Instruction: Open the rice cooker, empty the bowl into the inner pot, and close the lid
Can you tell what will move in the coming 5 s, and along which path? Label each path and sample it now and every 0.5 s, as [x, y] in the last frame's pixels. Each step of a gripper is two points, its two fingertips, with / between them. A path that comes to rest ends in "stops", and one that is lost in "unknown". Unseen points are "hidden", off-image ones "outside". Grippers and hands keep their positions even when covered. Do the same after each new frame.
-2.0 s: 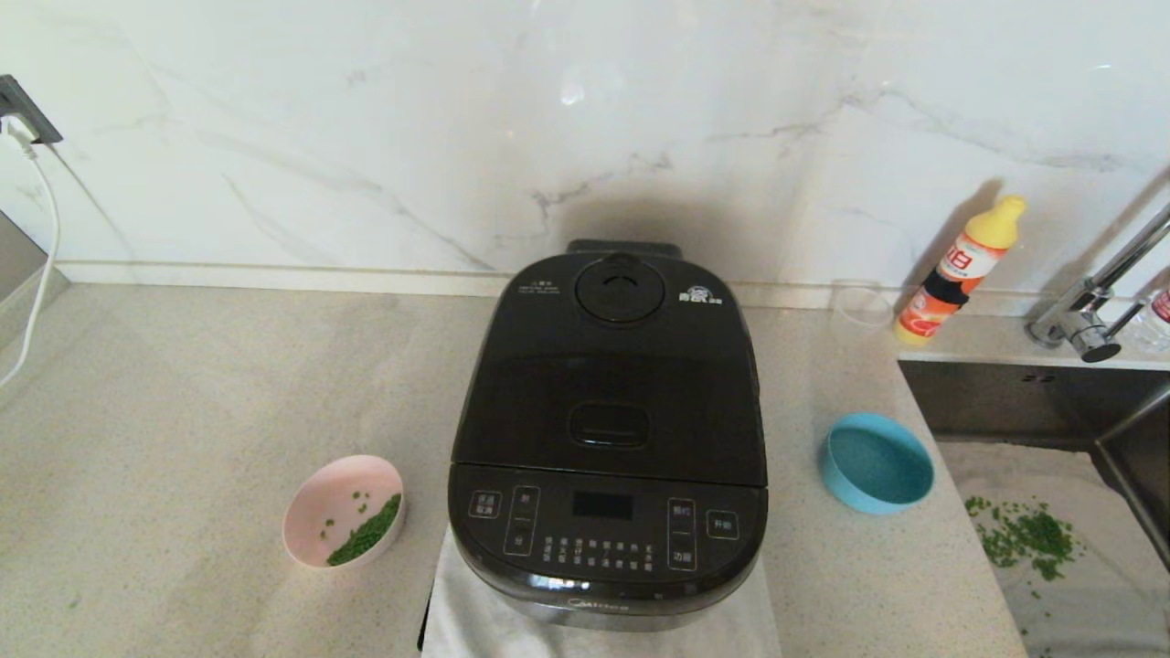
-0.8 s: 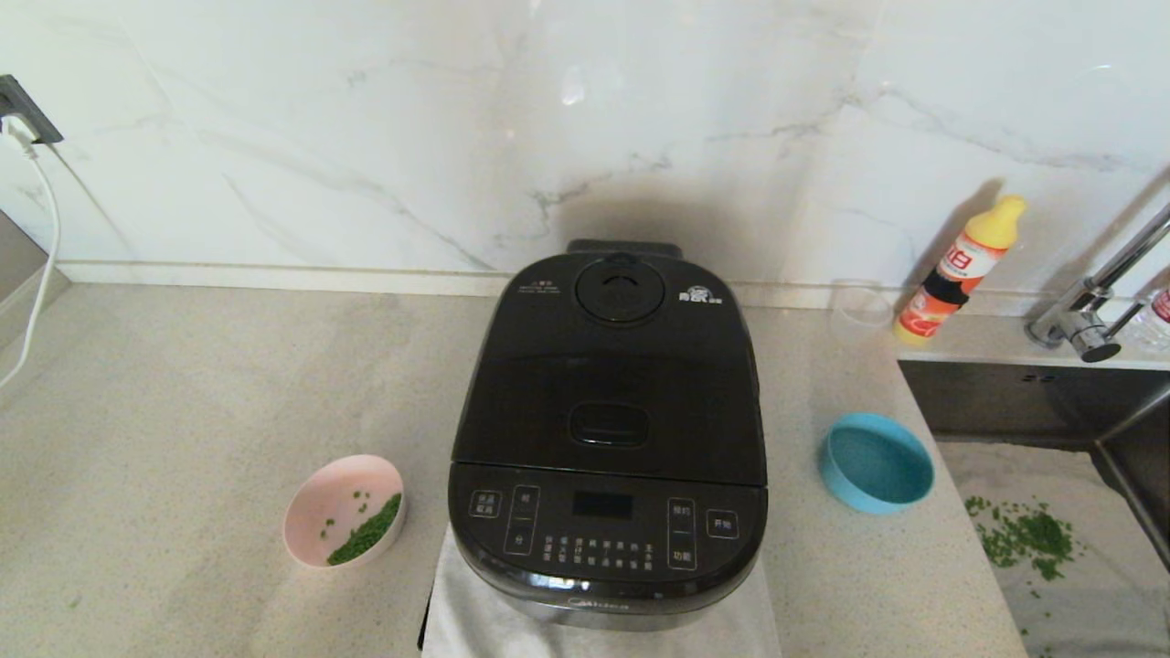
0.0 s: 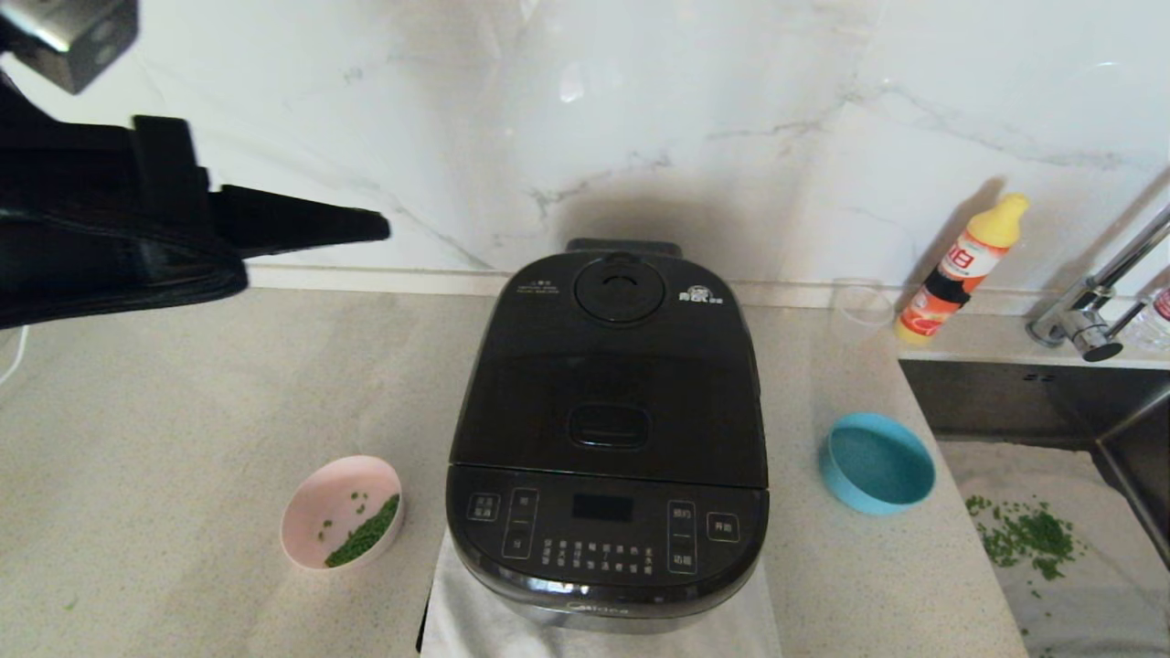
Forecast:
black rice cooker lid: [611, 366] [611, 366] [611, 366] [611, 366] [611, 366] [611, 366] [611, 362] [613, 348] [616, 292] [625, 172] [625, 170]
left gripper: [388, 223]/[388, 232] [559, 329]/[559, 337] [591, 367]/[591, 375] [613, 399]/[613, 406] [613, 410]/[613, 417] [607, 425]/[607, 433] [610, 414]/[610, 422] [607, 364]/[607, 372] [580, 251]/[580, 260] [465, 26]/[467, 39] [197, 118]/[201, 135]

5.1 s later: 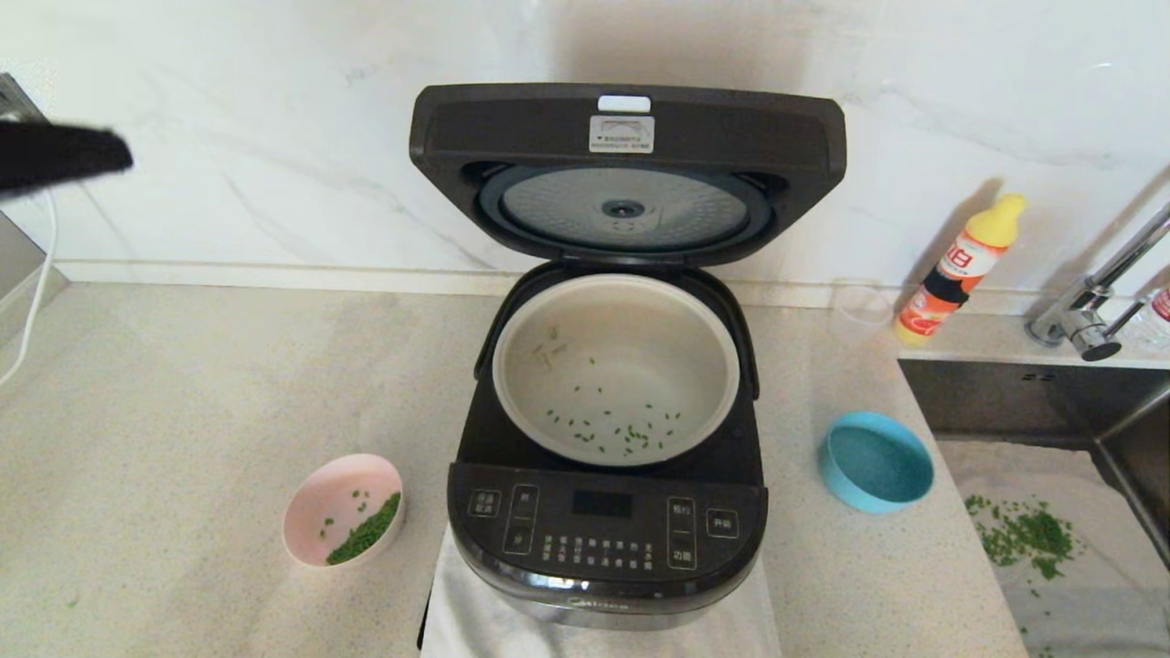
black rice cooker lid: [625, 170] [627, 168] [627, 166] [627, 164] [627, 163] [629, 144] [631, 133] [632, 125] [633, 117] stops
left gripper: [126, 143]/[130, 161] [254, 560]/[252, 587] [477, 446]/[478, 466] [600, 323]/[601, 336] [627, 265]/[627, 274] [640, 217]/[642, 227] [642, 188]/[643, 197] [643, 170]/[644, 179] [643, 152]/[645, 161] stops

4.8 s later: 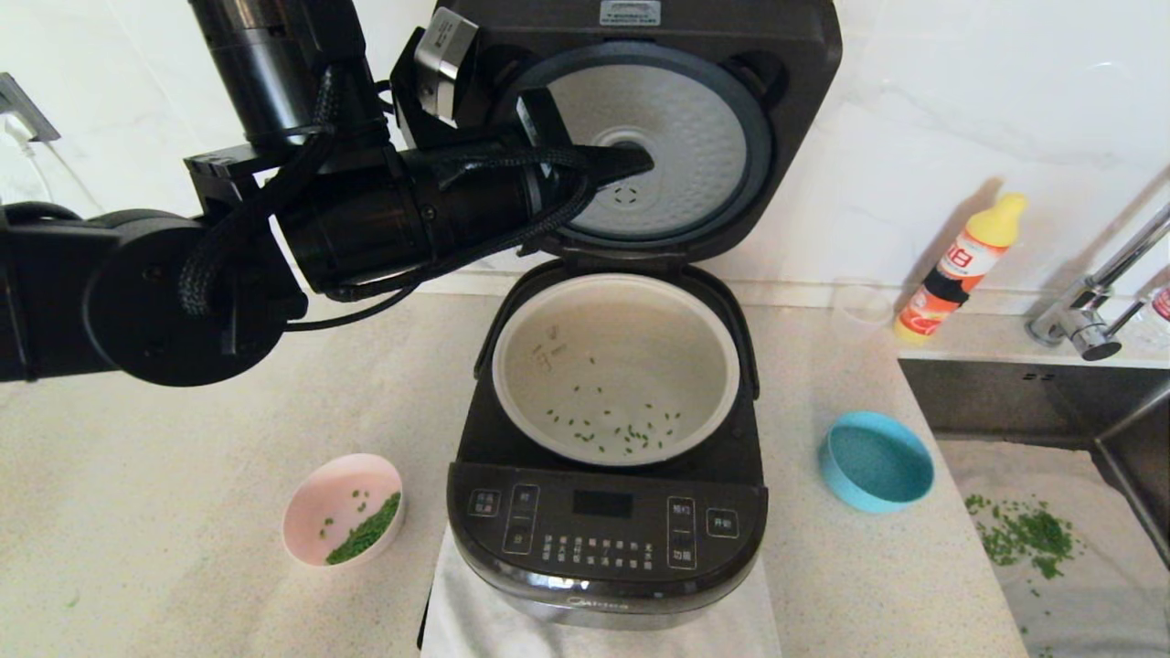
left gripper: [651, 155]/[653, 164] [644, 150]/[646, 159] [643, 148]/[644, 157] [591, 193]/[593, 203] [448, 290]/[450, 302] [251, 448]/[252, 459] [182, 541]/[182, 553] [210, 548]/[194, 573] [247, 538]/[197, 563] [290, 528]/[238, 554] [314, 519]/[266, 549]

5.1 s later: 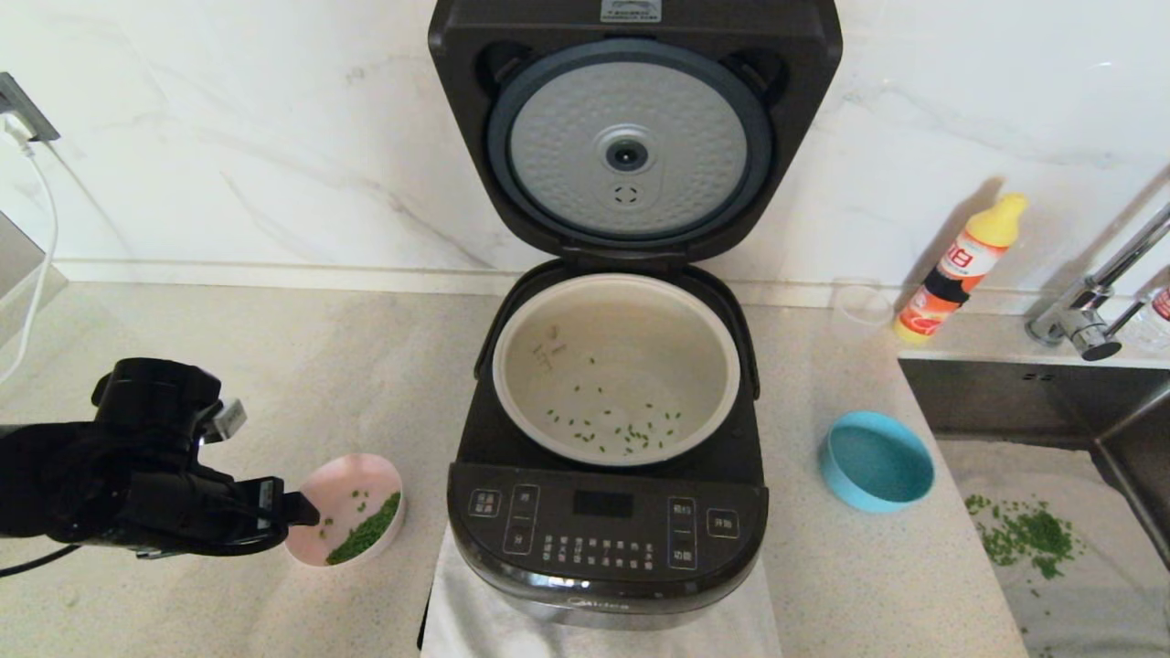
pink bowl: [344, 510] [344, 510] [337, 509] [329, 508] [338, 475] [336, 399] [365, 322] [451, 282] [539, 282] [587, 272] [606, 262]
chopped green scallions: [366, 530] [366, 530] [355, 526] [344, 521] [355, 489] [358, 417] [390, 345] [473, 310] [555, 307] [598, 295] [615, 282]
left gripper: [318, 517]/[271, 548] [327, 512]/[281, 545] [315, 515]/[287, 538] [302, 519]/[292, 531] [303, 490]/[294, 499] [295, 417]/[286, 425] [319, 338]/[310, 345] [401, 292]/[391, 300] [487, 287]/[478, 295] [540, 278]/[531, 286] [567, 271]/[558, 280]

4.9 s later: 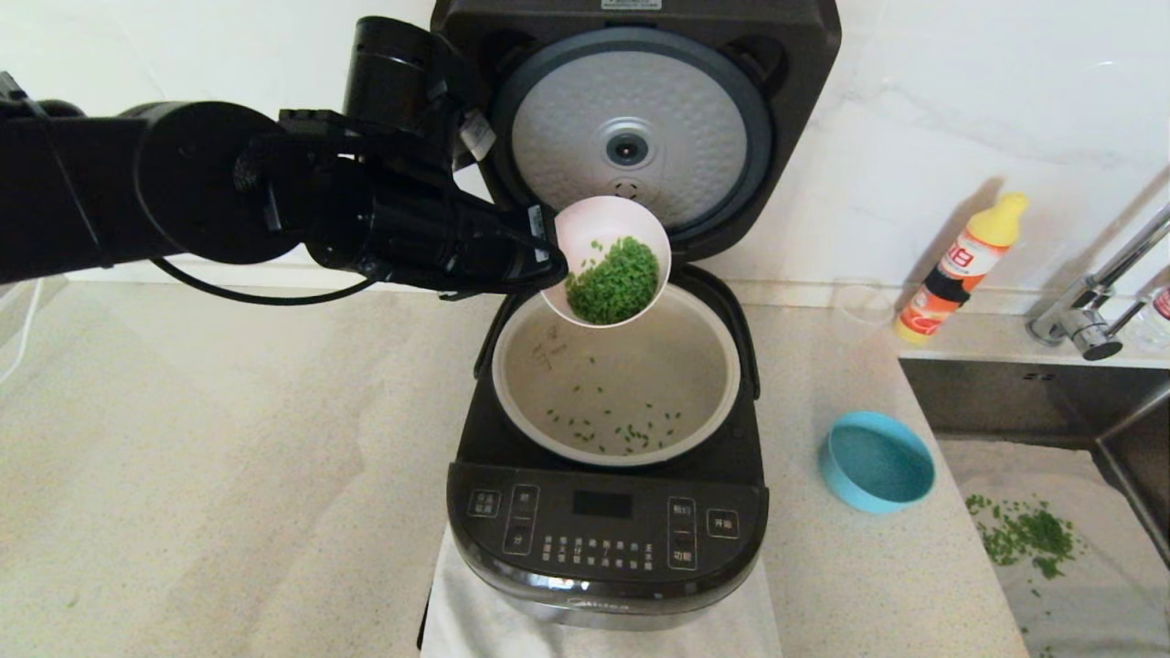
pink bowl: [605, 261] [609, 269] [612, 277] [618, 289] [616, 289] [608, 293] [600, 275] [604, 268] [609, 254] [612, 245] [615, 246]
chopped green scallions: [614, 281] [618, 286] [621, 290] [626, 303] [624, 306] [614, 308] [605, 289] [607, 288] [611, 279] [614, 271] [617, 271]
left gripper: [567, 271]/[558, 280] [568, 272]/[559, 281] [570, 273]/[560, 283] [573, 273]/[564, 282] [570, 266]/[561, 275] [564, 265]/[554, 273] [556, 244]/[547, 251] [560, 236]/[551, 243] [564, 222]/[555, 229] [566, 214]/[557, 221] [570, 215]/[561, 221]

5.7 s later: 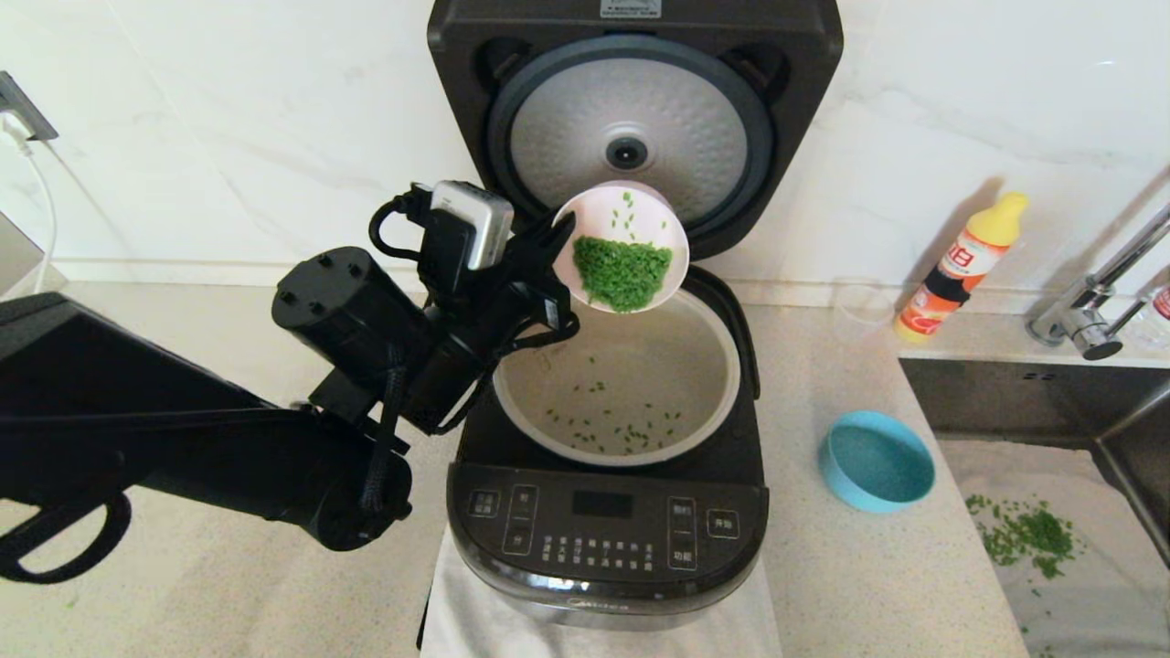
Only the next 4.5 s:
pink bowl: [620, 247] [617, 180] [612, 182] [607, 201] [602, 220] [594, 194] [601, 206] [609, 237] [605, 181] [603, 177]
chopped green scallions: [622, 272] [620, 233] [616, 250] [612, 281] [608, 312] [603, 342] [607, 367] stops
left gripper: [574, 216]/[565, 221] [568, 140]/[556, 137] [567, 142]/[554, 138] [567, 164]/[555, 159] [567, 185]/[556, 180] [558, 158]/[548, 150] [555, 177]/[546, 170] [564, 206]/[555, 200] [558, 148]/[547, 137] [559, 144]/[550, 132]

